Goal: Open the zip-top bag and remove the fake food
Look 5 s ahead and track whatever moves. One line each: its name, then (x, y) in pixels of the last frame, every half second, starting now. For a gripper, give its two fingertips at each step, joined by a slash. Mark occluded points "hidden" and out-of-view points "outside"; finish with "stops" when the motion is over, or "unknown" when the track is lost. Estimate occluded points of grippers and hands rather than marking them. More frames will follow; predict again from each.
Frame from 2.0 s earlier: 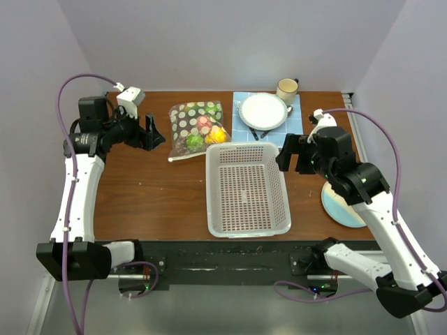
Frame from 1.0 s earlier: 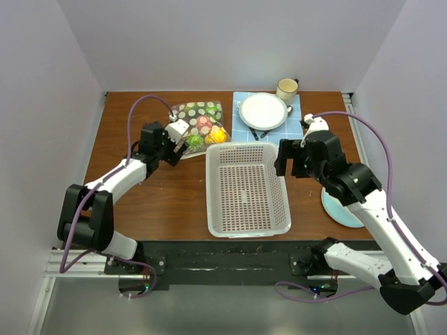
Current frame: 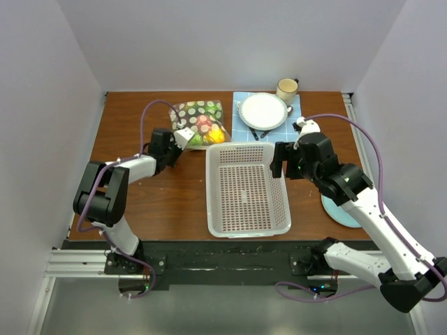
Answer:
polka-dot zip-top bag: (198, 126) (190, 126) (169, 139) (146, 161) (145, 171) (146, 175) (149, 174) (158, 178) (171, 178) (184, 178) (190, 178)
green fake apple: (195, 140) (184, 130) (160, 139) (153, 157) (154, 167) (156, 172) (157, 172) (161, 175) (171, 173) (182, 171) (187, 171)
yellow fake pear: (215, 135) (203, 119) (183, 131) (171, 156) (173, 170) (174, 179) hidden (178, 185) (187, 187) (196, 189) (200, 191)
orange fake carrot: hidden (182, 141) (166, 149) (149, 168) (148, 179) (149, 183) (149, 182) (153, 186) (164, 186) (174, 185) (179, 185)
robot's left gripper: (173, 154)/(175, 156) (165, 133)/(168, 135) (136, 140)/(139, 142) (138, 146)/(139, 150) (136, 156)/(137, 160) (135, 153)/(136, 157) (138, 155)/(139, 159) (143, 154)/(145, 160) (149, 138)/(157, 164) (164, 135)/(168, 158) (172, 137)/(173, 158)
robot's right gripper: (271, 165)/(294, 164) (254, 166)/(277, 161) (197, 158)/(217, 134) (183, 167)/(194, 138) (172, 177)/(179, 147) (166, 180)/(172, 152) (163, 170)/(165, 158) (172, 167)/(172, 166) (193, 165)/(193, 165) (196, 165)/(196, 165) (196, 167)/(196, 167)

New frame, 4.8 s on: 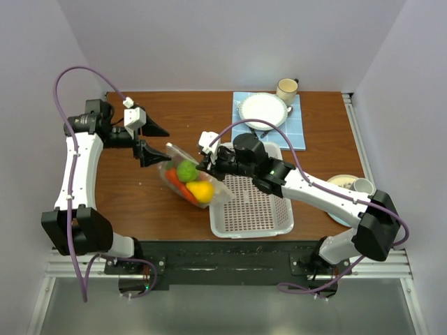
polka-dot zip-top bag: (190, 178) (190, 179) (190, 180) (188, 184) (187, 185) stops
green fake apple: (187, 170) (186, 171) (185, 173) (183, 174) (182, 176) stops
yellow fake pear: (200, 191) (200, 192) (200, 194) (197, 198) (196, 199) (195, 199) stops
orange fake carrot: (180, 185) (179, 186) (178, 187) (176, 190) (175, 190) stops
robot's left gripper: (169, 134)/(172, 156) (175, 146)/(175, 156) (175, 151)/(175, 152) (172, 154)/(173, 155) (172, 155)/(172, 157) stops
robot's right gripper: (197, 167)/(197, 166) (195, 168)/(195, 168) (193, 170)/(195, 165) (167, 149)/(173, 135) (165, 151)/(168, 144) (165, 153)/(169, 144) (167, 157)/(170, 149) (167, 157)/(168, 154) (167, 157)/(168, 154) (166, 161)/(170, 152) (166, 154)/(167, 151)

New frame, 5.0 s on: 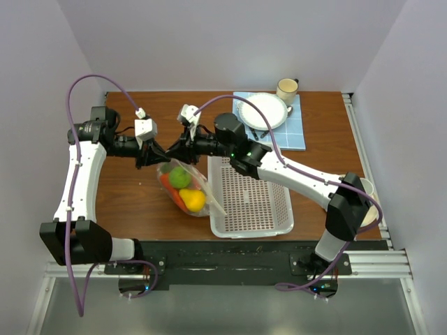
polka-dot zip-top bag: (184, 188) (186, 188) (188, 191) (189, 192) (190, 191) (188, 181) (173, 174) (175, 170) (168, 163) stops
green fake apple: (180, 178) (181, 178) (183, 180) (184, 181) (185, 179) (183, 171) (175, 171) (172, 165) (166, 159) (165, 157) (168, 162)
yellow fake pear: (193, 200) (194, 200) (196, 201) (197, 202) (197, 201) (196, 190) (192, 184) (186, 186) (180, 179) (180, 171) (185, 168)
orange fake carrot: (173, 193) (175, 193) (177, 196) (178, 198) (179, 197) (176, 185) (169, 185) (163, 177) (157, 171) (157, 168) (162, 173)
robot's left gripper: (171, 157)/(171, 158) (171, 157)/(171, 158) (172, 157)/(172, 159) (182, 156)/(182, 170) (183, 164)/(183, 164) (177, 153)/(177, 153) (171, 151)/(171, 151) (163, 142)/(163, 142) (153, 132)/(153, 132) (151, 131)/(151, 131) (164, 154)/(164, 154)
robot's right gripper: (166, 154)/(167, 151) (168, 154)/(169, 152) (178, 161)/(179, 159) (177, 159)/(178, 158) (179, 159)/(179, 157) (178, 151)/(179, 149) (181, 153)/(182, 151) (194, 167)/(195, 166) (205, 179)/(206, 178) (209, 196)/(220, 179) (195, 163)/(210, 143)

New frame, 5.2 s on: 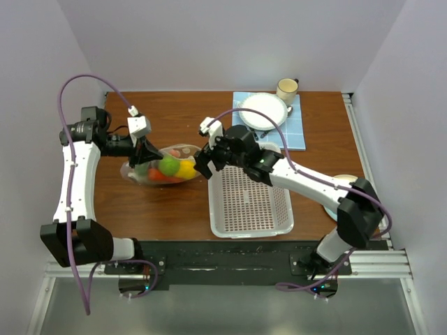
polka-dot zip-top bag: (163, 165) (164, 167) (165, 168) (168, 167) (173, 171) (174, 175) (159, 167) stops
green fake apple: (169, 165) (169, 169) (170, 170) (172, 169) (182, 176) (187, 183) (171, 171) (166, 171) (168, 174) stops
yellow fake pear: (186, 170) (186, 170) (187, 170) (188, 169) (191, 167) (190, 164) (173, 154) (169, 153) (173, 156) stops
orange fake carrot: (163, 177) (163, 180) (164, 181) (166, 181) (171, 186) (172, 190) (157, 181) (151, 178) (153, 179) hidden (148, 180)
robot's left gripper: (163, 156)/(163, 156) (163, 161)/(163, 161) (166, 162)/(166, 162) (162, 156)/(165, 165) (157, 127)/(165, 146) (164, 144)/(176, 162) (141, 133)/(164, 148) (132, 137)/(155, 147) (141, 146)/(162, 156) (148, 152)/(169, 164) (143, 152)/(163, 161)
robot's right gripper: (194, 167)/(209, 149) (192, 166)/(205, 147) (191, 156)/(206, 138) (194, 148)/(194, 147) (190, 151)/(191, 151) (174, 146)/(174, 146) (153, 138)/(154, 138) (156, 136)/(156, 136) (161, 135)/(161, 135) stops

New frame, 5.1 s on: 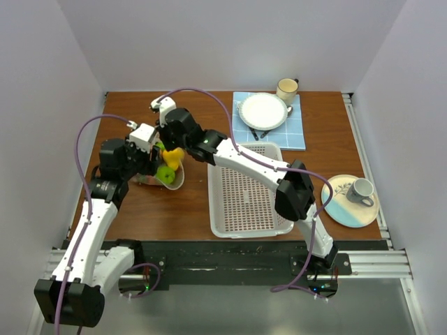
polka-dot zip-top bag: (157, 165) (160, 168) (161, 170) (162, 171) (160, 172) (156, 171) (157, 173) (160, 181) (160, 183) (157, 182) (149, 177)
yellow fake pear: (173, 158) (174, 163) hidden (174, 163) hidden hidden (181, 173) (184, 181) (185, 183) (183, 181) (175, 177)
robot's left gripper: (146, 152)/(160, 158) (151, 155)/(153, 155) (157, 161)/(158, 161) (156, 166)/(157, 166) (159, 174)/(160, 174) (124, 126)/(146, 139) (132, 140)/(147, 145) (136, 152)/(150, 160) (120, 162)/(123, 163) (110, 148)/(115, 150) (116, 150)/(121, 152)
robot's right gripper: (161, 138)/(161, 138) (167, 155)/(184, 144) (154, 180)/(172, 163) (165, 178)/(179, 169) (153, 189)/(172, 176) (155, 194)/(174, 181) (151, 194)/(170, 181) (151, 198)/(168, 185) (163, 208)/(178, 195) (150, 204)/(163, 192) (159, 208)/(170, 196)

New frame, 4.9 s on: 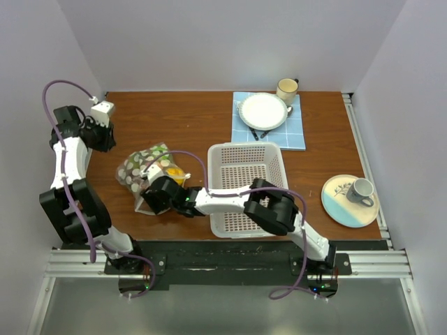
green fake apple: hidden (180, 204) (223, 202) (239, 220) (240, 221) (240, 221) (240, 221) hidden (240, 221) stops
robot's left gripper: (110, 142)/(115, 144) (119, 154)/(125, 156) (134, 153)/(143, 158) (139, 156)/(151, 162) (142, 160)/(152, 166) (141, 163)/(151, 170) stops
robot's right gripper: (151, 202)/(163, 191) (167, 207)/(179, 194) (235, 186)/(253, 181) (195, 185)/(218, 174) (170, 215)/(188, 198) (154, 203)/(174, 187) (157, 212)/(176, 195) (162, 217)/(175, 204) (155, 205)/(169, 192) (156, 206)/(170, 192) (151, 203)/(167, 187)

